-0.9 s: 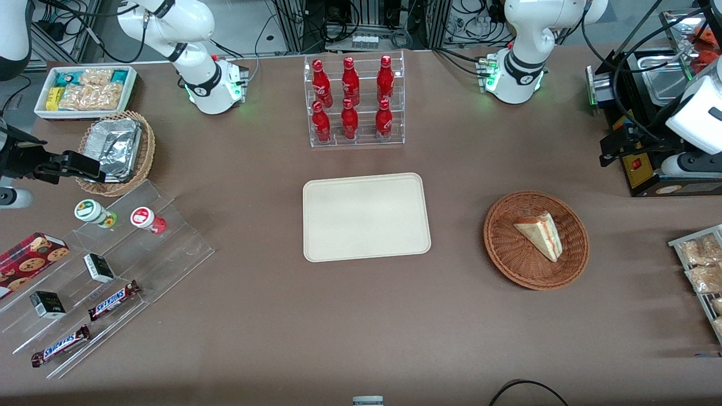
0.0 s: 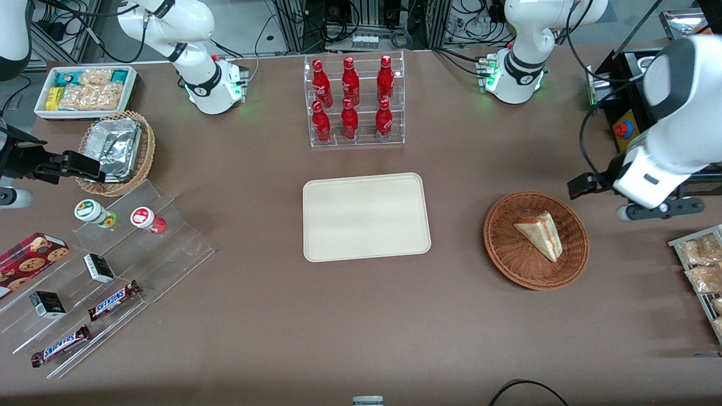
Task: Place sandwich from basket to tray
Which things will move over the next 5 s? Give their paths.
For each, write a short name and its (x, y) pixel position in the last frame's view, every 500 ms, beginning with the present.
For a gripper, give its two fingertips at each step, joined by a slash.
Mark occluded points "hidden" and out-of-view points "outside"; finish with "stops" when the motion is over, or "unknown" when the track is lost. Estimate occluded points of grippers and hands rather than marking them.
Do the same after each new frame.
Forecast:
triangular sandwich: (541, 235) (541, 235) (541, 235) (541, 235) (541, 235) (542, 235) (535, 229) (492, 220) (417, 219) (379, 215) (370, 212)
gripper: (572, 196)/(612, 191) (542, 216)/(573, 204) (533, 224)/(560, 210) (533, 230)/(558, 215) (529, 234)/(553, 219) (533, 231)/(544, 225) (544, 219)/(550, 216) (484, 198)/(491, 197) (410, 200)/(416, 200) (373, 201)/(379, 201) (365, 201)/(371, 201)

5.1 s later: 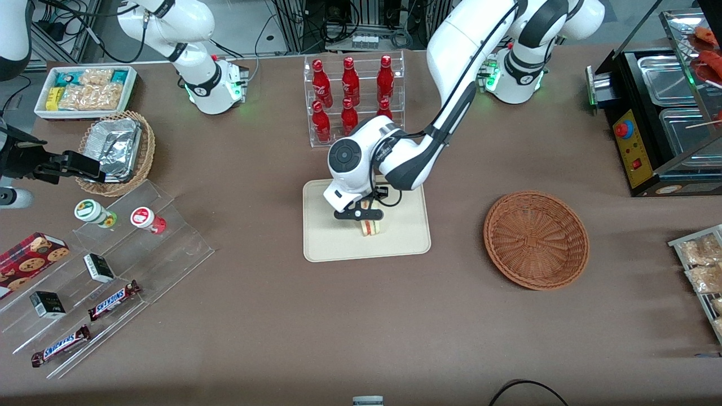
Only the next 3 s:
gripper: (365, 200)/(371, 200) (359, 200)/(373, 200) (352, 200)/(383, 197) (404, 187)/(442, 176) (493, 167)/(537, 159) (561, 161)/(608, 160) (595, 158)/(642, 157)

